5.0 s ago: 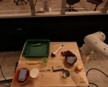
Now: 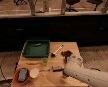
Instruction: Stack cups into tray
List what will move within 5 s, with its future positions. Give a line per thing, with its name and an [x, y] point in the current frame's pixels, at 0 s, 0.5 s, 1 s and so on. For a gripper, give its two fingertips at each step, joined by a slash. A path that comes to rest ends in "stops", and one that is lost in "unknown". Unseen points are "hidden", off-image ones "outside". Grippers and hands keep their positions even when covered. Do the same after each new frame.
robot's right gripper: [75, 74]/[69, 68] [71, 70]/[70, 69] [69, 68]/[69, 68] [69, 68]/[68, 67] [68, 67]/[68, 66] [68, 65]/[67, 65] [68, 64]/[67, 64] [67, 62]/[66, 62] [67, 63]/[63, 60] [72, 68]/[61, 61] [73, 70]/[61, 63]

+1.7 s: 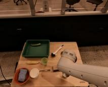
robot's right gripper: [69, 67]/[68, 67] [68, 66]/[67, 66] [68, 65]/[67, 64] [67, 63]/[66, 63] [66, 62]/[65, 61] [69, 65]/[63, 61] [73, 69]/[61, 61] [73, 71]/[61, 64] [74, 73]/[61, 66] [74, 75]/[61, 69] [74, 77]/[62, 70]

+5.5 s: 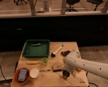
small steel cup: [66, 74] [65, 73] [63, 73] [62, 72] [61, 71] [59, 70] [57, 69] [52, 68] [46, 67] [45, 66] [45, 64]
robot's right gripper: [74, 77]/[62, 70] [70, 76]/[65, 73] [66, 74]/[65, 74] [66, 73]/[65, 72] [66, 73]/[62, 71] [61, 69]/[60, 68] [57, 68]/[56, 68] [52, 66]/[51, 66] [46, 66]/[45, 66] [43, 65]/[42, 65] [45, 63]/[44, 63]

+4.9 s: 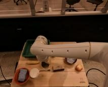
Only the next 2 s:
small steel cup: [45, 65] [45, 62] [44, 59] [44, 57] [44, 56]
robot's right gripper: [45, 64]/[44, 63] [44, 61]/[43, 61] [44, 59]/[43, 58] [44, 57]/[43, 57] [43, 56]/[42, 56]

